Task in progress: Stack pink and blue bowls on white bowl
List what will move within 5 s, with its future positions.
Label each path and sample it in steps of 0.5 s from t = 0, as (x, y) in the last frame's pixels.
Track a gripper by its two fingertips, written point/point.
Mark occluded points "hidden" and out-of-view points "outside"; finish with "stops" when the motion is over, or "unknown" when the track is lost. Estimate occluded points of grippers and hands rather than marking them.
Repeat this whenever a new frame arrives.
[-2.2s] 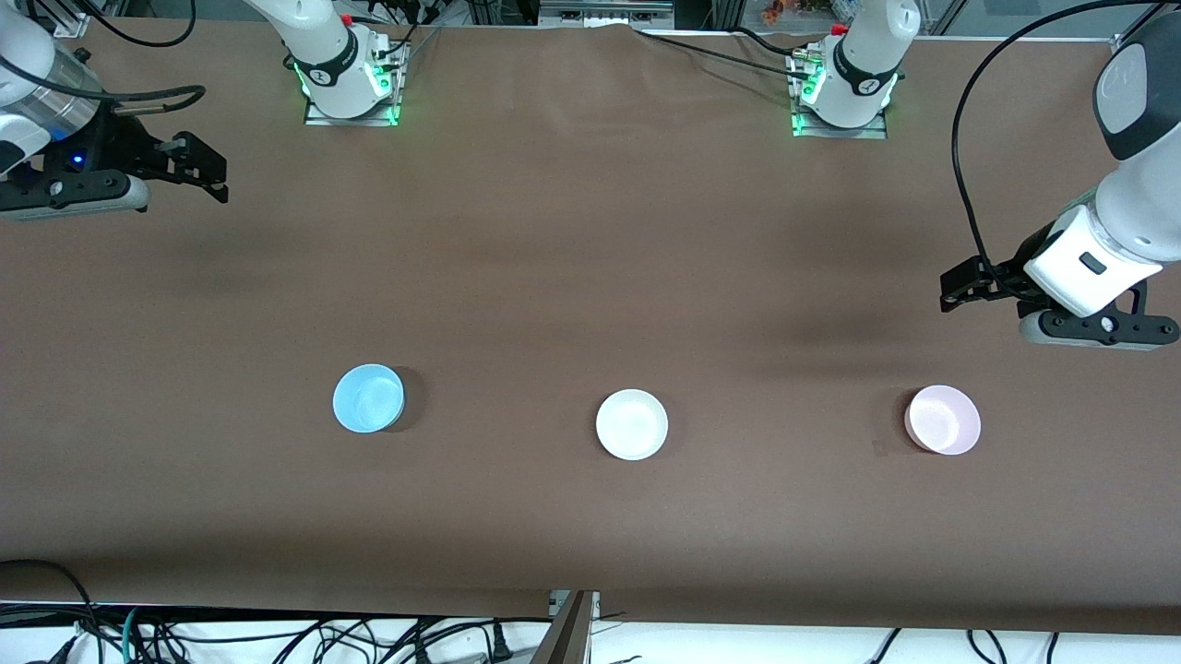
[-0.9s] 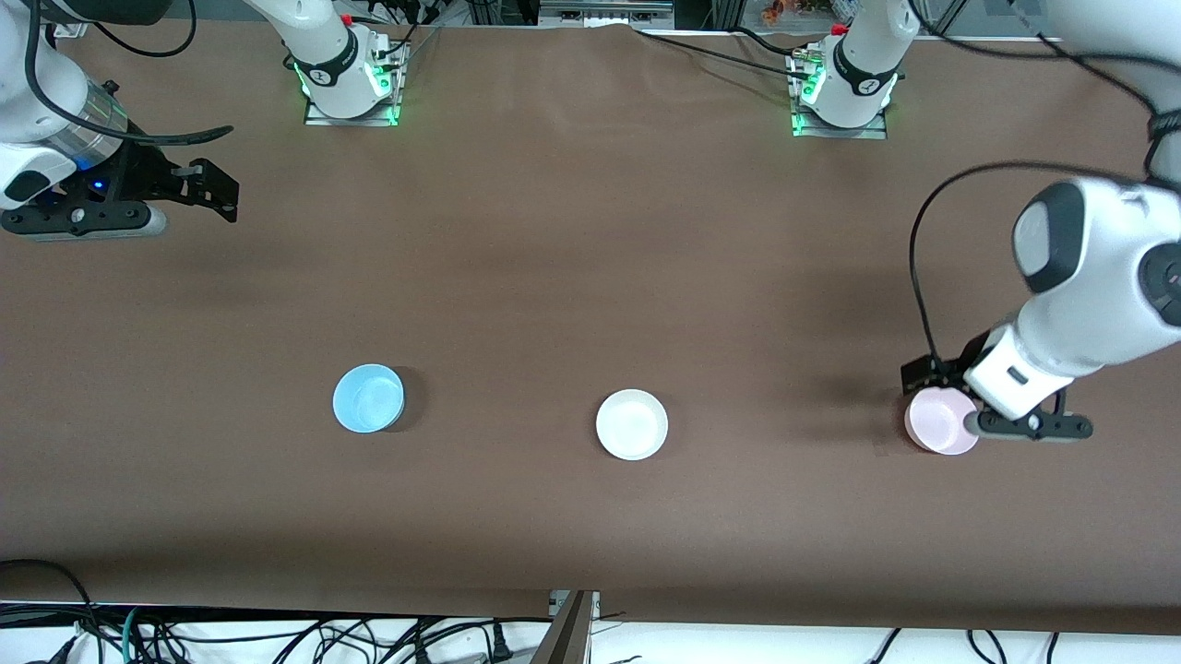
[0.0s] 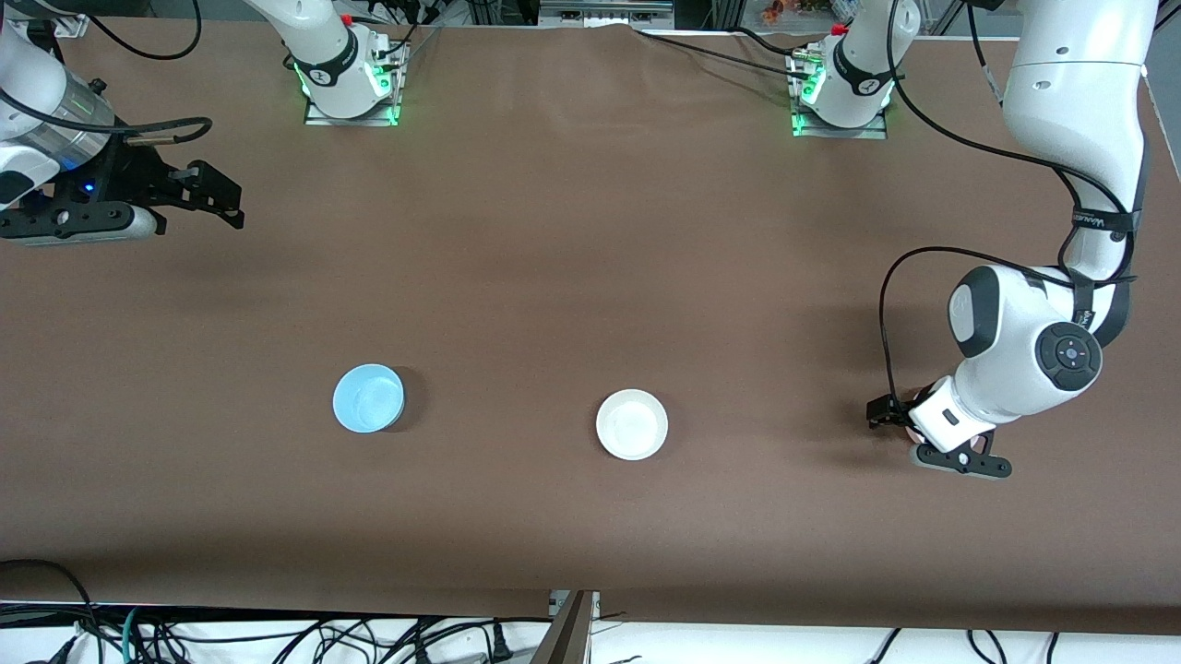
robot's left gripper: (873, 424)/(927, 434) (888, 420)/(940, 433) (926, 419)/(979, 435) (944, 422)/(998, 442) (960, 421)/(1012, 444) (965, 424)/(1017, 445) (976, 420)/(1027, 436) (975, 420)/(1025, 433) (972, 422)/(1022, 431) (964, 422)/(1011, 428) (966, 423)/(1003, 428)

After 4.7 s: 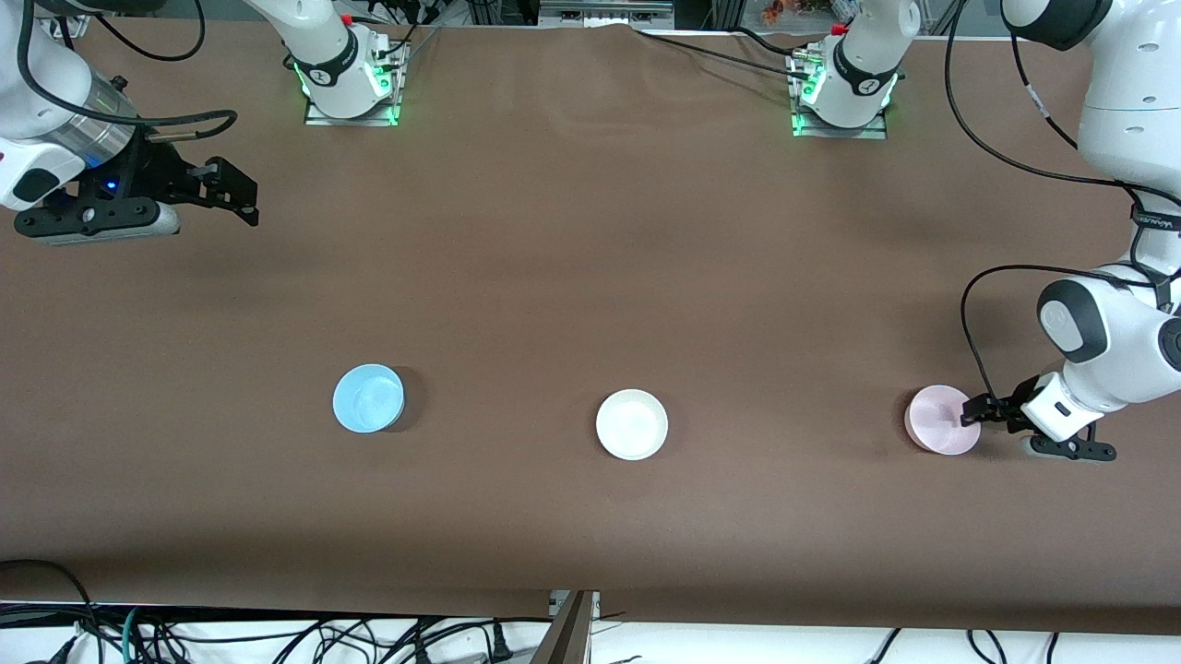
pink bowl: (943, 421) (943, 421) (943, 421) (940, 418) (937, 416) (925, 408) (874, 391) (774, 377) (686, 374) (649, 388) (633, 409)
robot's left gripper: (965, 422)/(1009, 428) (965, 425)/(997, 428) (966, 425)/(988, 427) (969, 425)/(975, 426) (969, 425)/(971, 425) (948, 411)/(950, 411) (924, 390)/(926, 390) (804, 369)/(806, 369) (713, 370)/(715, 370) (662, 377)/(663, 376) (661, 403)/(662, 403)
robot's right gripper: (180, 229)/(252, 221) (180, 229)/(252, 221) (180, 229)/(252, 221) (180, 229)/(252, 222) (178, 229)/(250, 222) (177, 229)/(249, 222) (180, 234)/(252, 227) (198, 274)/(266, 269) (258, 363)/(314, 358) (302, 403)/(348, 397) (316, 401)/(342, 397)

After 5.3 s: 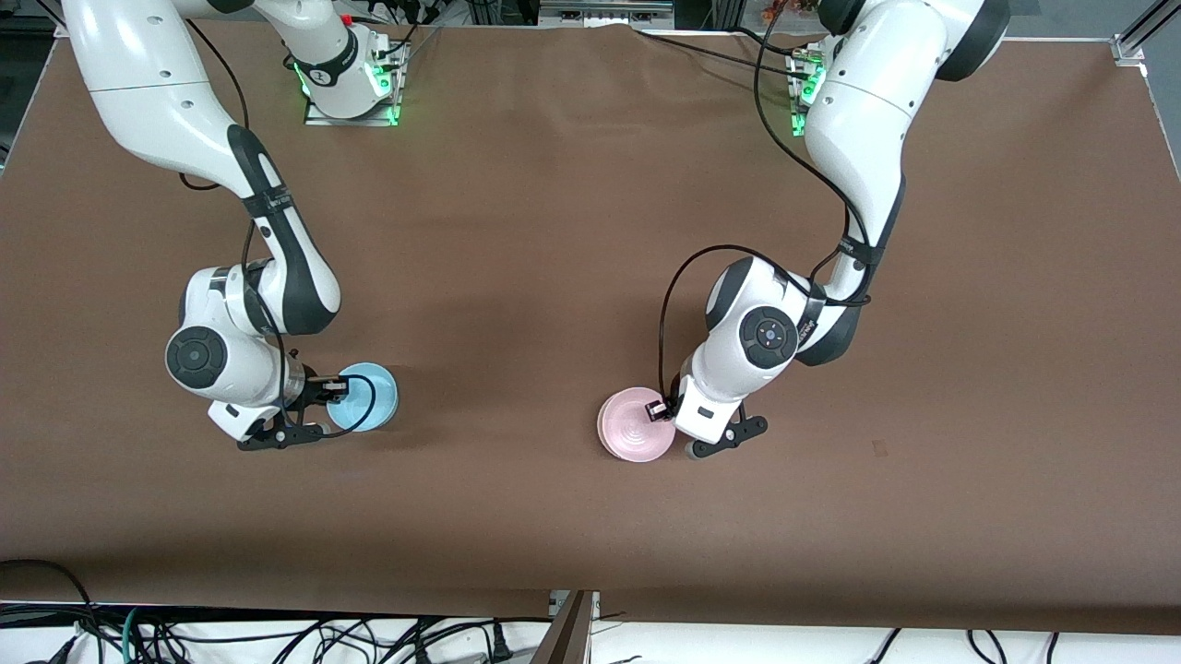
blue bowl: (362, 397) (363, 397) (368, 397) (371, 397) (377, 394) (422, 392) (536, 381) (613, 413) (639, 429) stops
robot's left gripper: (664, 414)/(665, 414) (663, 417)/(664, 416) (664, 418)/(665, 417) (662, 423)/(668, 421) (659, 431)/(679, 422) (723, 442)/(744, 434) (885, 412)/(915, 412) (998, 392)/(1032, 393) (992, 387)/(1026, 389) (987, 386)/(1018, 387) (979, 309)/(1011, 311)
robot's right gripper: (321, 400)/(335, 398) (331, 401)/(334, 401) (335, 401)/(337, 401) (335, 401)/(337, 401) (337, 398)/(339, 398) (383, 388)/(385, 388) (506, 364)/(507, 365) (589, 389)/(590, 390) (614, 409)/(615, 410) stops

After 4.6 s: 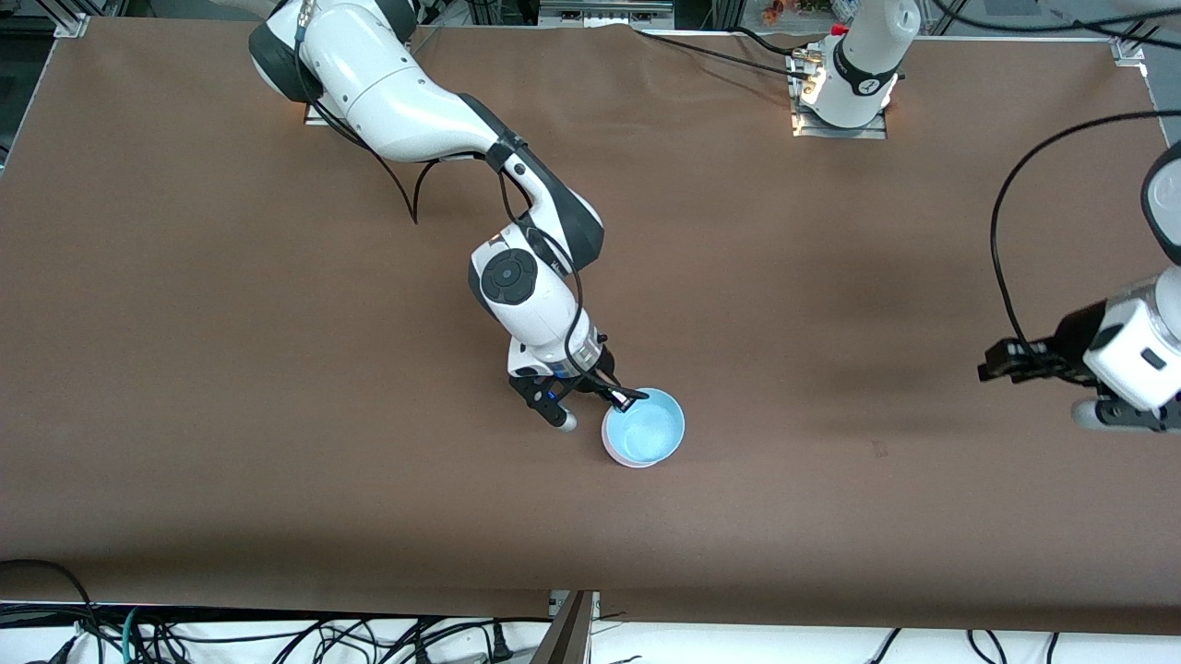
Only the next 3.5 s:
robot's left gripper: (981, 374)/(1012, 375) (982, 286)/(1015, 289) (973, 292)/(1005, 292) (962, 313)/(997, 315) (957, 312)/(1010, 315) (954, 309)/(1022, 314) stops
robot's right gripper: (620, 406)/(622, 407) (613, 402)/(614, 402) (611, 401)/(612, 402) (607, 402)/(609, 403) (602, 399)/(613, 406) (573, 386)/(612, 413) (391, 358)/(452, 372) (192, 268)/(265, 264)

